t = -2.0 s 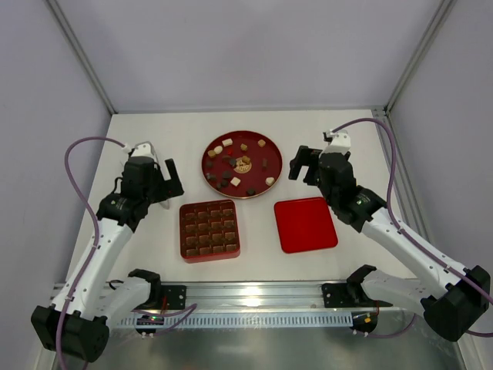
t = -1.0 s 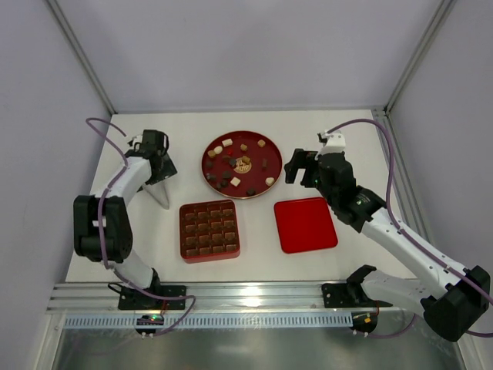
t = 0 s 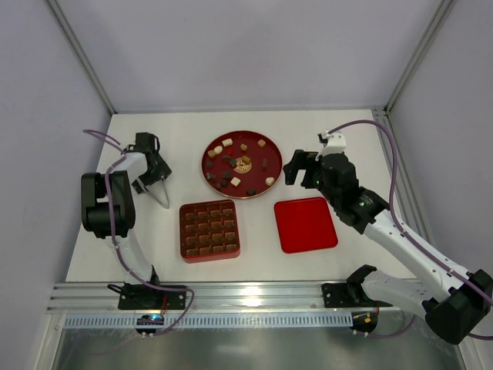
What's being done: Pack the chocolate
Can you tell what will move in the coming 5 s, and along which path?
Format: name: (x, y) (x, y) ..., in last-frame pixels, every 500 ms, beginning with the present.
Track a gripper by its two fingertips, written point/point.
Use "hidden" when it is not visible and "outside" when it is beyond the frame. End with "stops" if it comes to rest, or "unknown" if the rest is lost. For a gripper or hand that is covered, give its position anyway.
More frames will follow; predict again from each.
metal tongs: (150, 175) (150, 175) (152, 177) (155, 180) (160, 183) (161, 182) (158, 165) (164, 158) (183, 160) (202, 161) (219, 168)
robot's left gripper: (145, 191)/(164, 179) (147, 190)/(163, 179) (147, 194)/(165, 182) (148, 197)/(167, 185) (152, 195)/(164, 188) (157, 195)/(170, 189) (152, 186)/(166, 179) (156, 180)/(171, 174) (163, 170)/(177, 165) (187, 166)/(202, 163) (210, 175)/(224, 175)

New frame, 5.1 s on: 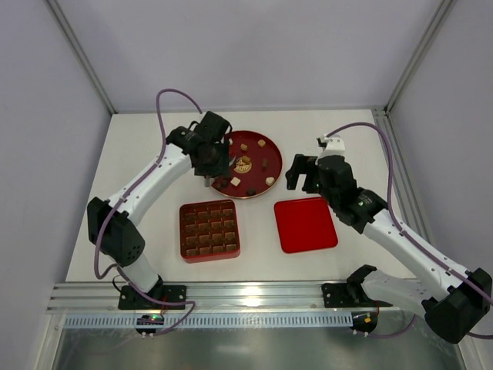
metal tongs: (221, 170) (229, 175) (226, 175) (221, 176) (219, 179) (219, 179) (218, 180) (218, 181) (219, 176) (219, 173) (212, 172)
robot's left gripper: (211, 175)/(225, 175) (217, 179)/(230, 180) (217, 181)/(230, 182) (212, 181)/(225, 182) (211, 184)/(223, 184) (212, 184)/(223, 185) (213, 184)/(222, 185) (213, 186)/(221, 187) (214, 183)/(221, 183) (214, 179)/(221, 180) (208, 177)/(216, 177)

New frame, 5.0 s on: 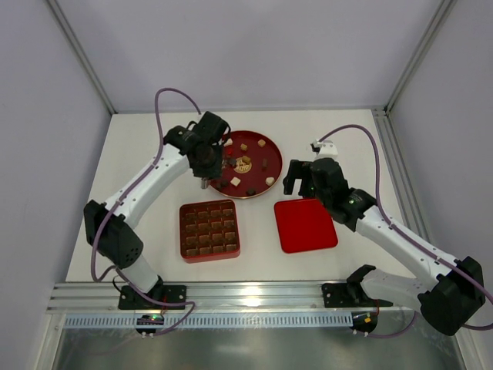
metal tongs: (213, 170) (198, 183) (182, 206) (178, 218) (175, 228) (175, 228) (177, 224) (179, 215) (191, 199) (212, 182) (222, 178)
dark chocolate piece: hidden hidden (192, 191) (188, 202) (185, 213) (187, 215) stops
robot's left gripper: (209, 177)/(216, 177) (192, 189)/(200, 189) (177, 211)/(185, 211) (171, 225)/(179, 225) (170, 232)/(178, 232) (169, 233)/(178, 232) (169, 232)/(179, 231) (171, 225)/(181, 224) (183, 202)/(193, 202) (210, 184)/(220, 184) (217, 184)/(227, 186)

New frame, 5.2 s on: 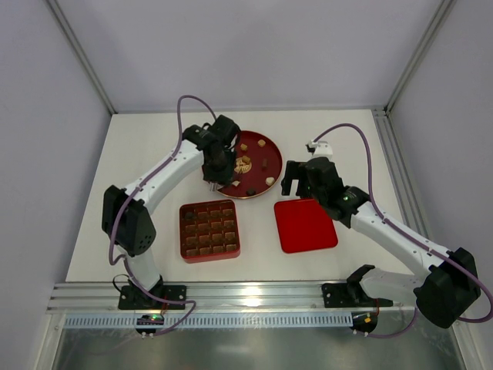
metal tongs: (223, 179) (224, 182) (224, 184) (224, 185) (225, 182) (222, 176) (206, 186) (188, 210) (184, 220) stops
white square chocolate: (236, 182) (236, 182) (236, 182) (235, 182) (236, 176) (233, 165) (218, 174) (200, 197) (195, 208) (197, 209) (200, 214)
robot's left gripper: (219, 184)/(229, 186) (220, 185)/(230, 187) (218, 189)/(228, 190) (220, 189)/(227, 190) (221, 185)/(228, 187) (220, 182)/(227, 183) (200, 191)/(207, 192) (181, 216)/(188, 217) (178, 228)/(186, 229) stops

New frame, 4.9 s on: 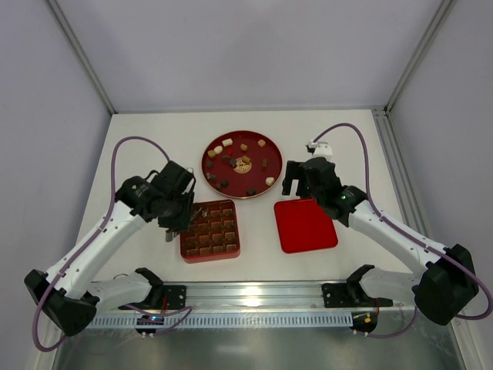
metal tongs: (186, 222) (187, 216) (201, 191) (232, 167) (248, 161) (253, 165) (252, 166) (243, 161) (222, 179) (199, 208) (197, 216)
brown oblong chocolate: (264, 163) (264, 163) (264, 163) (264, 163) (264, 163) (264, 163) (262, 162) hidden (235, 167) (214, 194) (211, 203)
robot's left gripper: (179, 227)/(188, 228) (179, 224)/(189, 225) (196, 194)/(206, 195) (229, 168)/(238, 169) (246, 169)/(255, 170) (249, 170)/(258, 171) (250, 171)/(255, 172) (242, 164)/(248, 165) (218, 184)/(223, 185) (193, 216)/(199, 217) (194, 220)/(200, 221)
robot's right gripper: (284, 183)/(311, 184) (284, 183)/(311, 184) (284, 184)/(310, 185) (285, 185)/(312, 185) (292, 184)/(320, 185) (294, 185)/(322, 186) (295, 185)/(323, 186) (293, 185)/(321, 186) (288, 186)/(315, 186) stops

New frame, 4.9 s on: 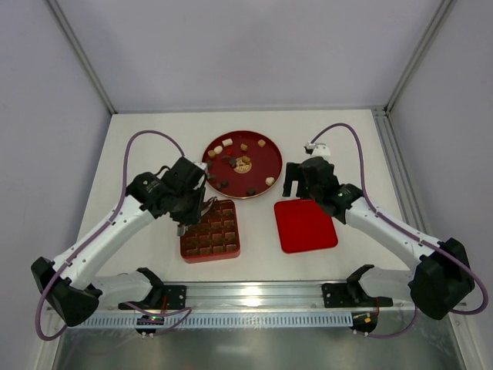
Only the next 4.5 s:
metal tongs: (197, 216) (199, 216) (199, 216) (199, 216) (198, 216) (196, 216) (195, 217) (196, 214) (202, 199) (210, 183)
robot's left gripper: (193, 221)/(199, 222) (194, 220)/(201, 221) (194, 220)/(201, 221) (194, 220)/(201, 221) (193, 221)/(200, 222) (190, 221)/(197, 222) (190, 221)/(197, 223) (189, 220)/(198, 222) (193, 202)/(203, 204) (203, 186)/(213, 188)

